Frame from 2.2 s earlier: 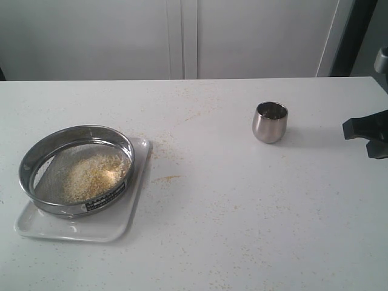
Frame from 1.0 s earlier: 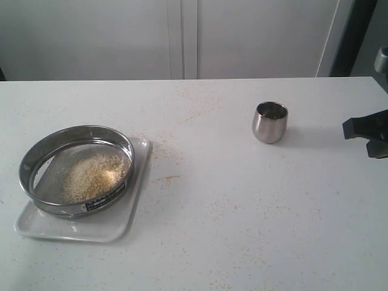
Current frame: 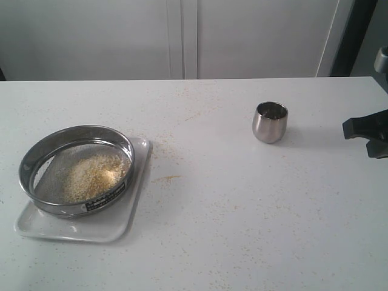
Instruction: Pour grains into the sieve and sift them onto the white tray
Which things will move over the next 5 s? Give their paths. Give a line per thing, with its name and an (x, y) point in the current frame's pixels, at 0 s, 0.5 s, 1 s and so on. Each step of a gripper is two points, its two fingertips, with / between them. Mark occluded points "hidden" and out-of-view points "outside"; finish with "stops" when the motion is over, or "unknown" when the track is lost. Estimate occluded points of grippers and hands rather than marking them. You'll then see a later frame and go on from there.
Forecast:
round metal sieve: (77, 171) (77, 171) (77, 171) (77, 171) (77, 171) (77, 171) (77, 171) (76, 173) (74, 180) (70, 175) (71, 167)
white rectangular tray: (85, 190) (85, 190) (85, 190) (85, 190) (85, 190) (85, 190) (85, 190) (84, 192) (84, 198) stops
robot's left gripper: outside outside outside outside outside/(4, 142) (11, 156)/(38, 153) (17, 175)/(43, 172) (26, 176)/(37, 174) (28, 175)/(36, 173) (23, 160)/(29, 159) (29, 162)/(35, 161)

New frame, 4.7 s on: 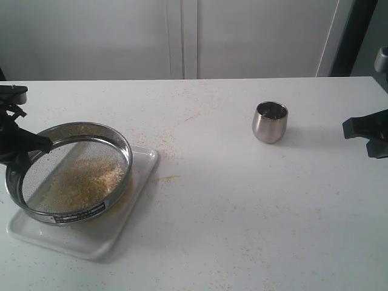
round metal sieve: (69, 173) (76, 166) (83, 166) (82, 167) (85, 169) (80, 167) (72, 163) (71, 162) (79, 165) (88, 168) (81, 166)
robot's left gripper: (23, 161)/(29, 161) (24, 164)/(30, 162) (35, 166)/(40, 164) (36, 160)/(42, 159) (24, 166)/(30, 165) (32, 161)/(38, 160) (31, 162)/(37, 161) (30, 162)/(36, 161) (31, 164)/(37, 163) (22, 172)/(28, 170) (33, 164)/(38, 163)

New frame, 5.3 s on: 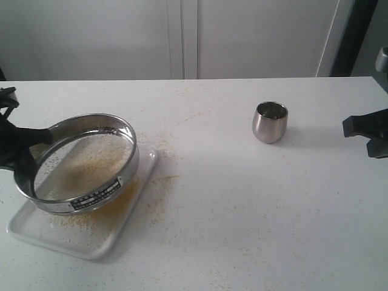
round metal sieve: (76, 164) (69, 166) (71, 165) (70, 165) (71, 167) (82, 168) (78, 166) (74, 164) (84, 162) (84, 165) (90, 167)
robot's left gripper: (28, 166)/(34, 165) (27, 174)/(33, 172) (32, 165)/(38, 163) (31, 168)/(37, 166) (32, 163)/(38, 162) (27, 169)/(33, 167) (45, 156)/(50, 155) (29, 167)/(35, 165) (48, 162)/(54, 161) (39, 161)/(45, 159) (42, 169)/(48, 167)

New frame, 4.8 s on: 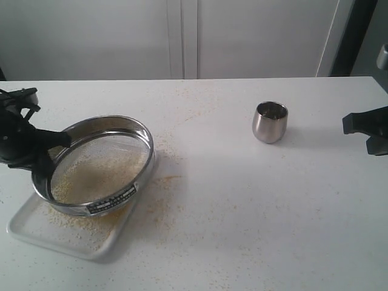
round metal sieve: (93, 165) (86, 169) (78, 169) (80, 166) (85, 166) (82, 166) (84, 167) (85, 171) (76, 162) (78, 168) (75, 164)
robot's left gripper: (43, 167)/(49, 165) (36, 171)/(42, 170) (31, 163)/(37, 162) (37, 165)/(43, 163) (36, 166)/(41, 164) (38, 167)/(44, 166) (40, 170)/(45, 168) (33, 169)/(39, 167) (27, 167)/(33, 165) (38, 165)/(44, 164) (34, 165)/(40, 163)
robot's right gripper: (371, 147)/(371, 147) (371, 147)/(371, 147) (371, 146)/(371, 146) (371, 143)/(371, 143) (371, 141)/(371, 141) stops

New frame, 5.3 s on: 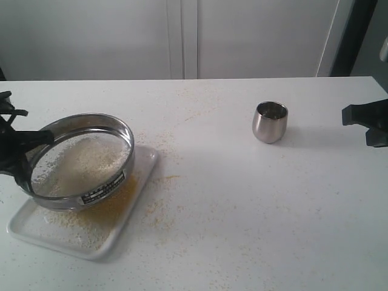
round metal sieve: (74, 162) (84, 178) (85, 170) (82, 170) (78, 169) (75, 167) (73, 165) (85, 170) (84, 164) (87, 163) (91, 164)
robot's left gripper: (28, 169)/(34, 167) (35, 176)/(41, 174) (36, 171)/(42, 169) (42, 169)/(47, 167) (37, 178)/(43, 176) (39, 172)/(45, 170) (29, 172)/(35, 170) (39, 171)/(45, 169) (38, 166)/(44, 164) (25, 179)/(31, 177) (44, 166)/(50, 165)

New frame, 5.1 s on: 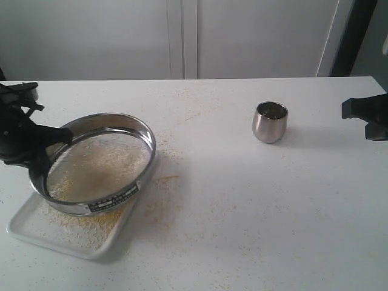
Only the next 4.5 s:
round metal sieve: (92, 164) (83, 167) (89, 166) (81, 163) (75, 175) (81, 173) (95, 172) (115, 173) (135, 174) (155, 175)
robot's left gripper: (38, 163)/(44, 161) (23, 174)/(30, 172) (38, 164)/(44, 162) (37, 165)/(43, 164) (27, 175)/(33, 173) (36, 178)/(42, 176) (43, 166)/(49, 165) (32, 162)/(38, 160) (60, 167)/(66, 166) (108, 160)/(114, 160)

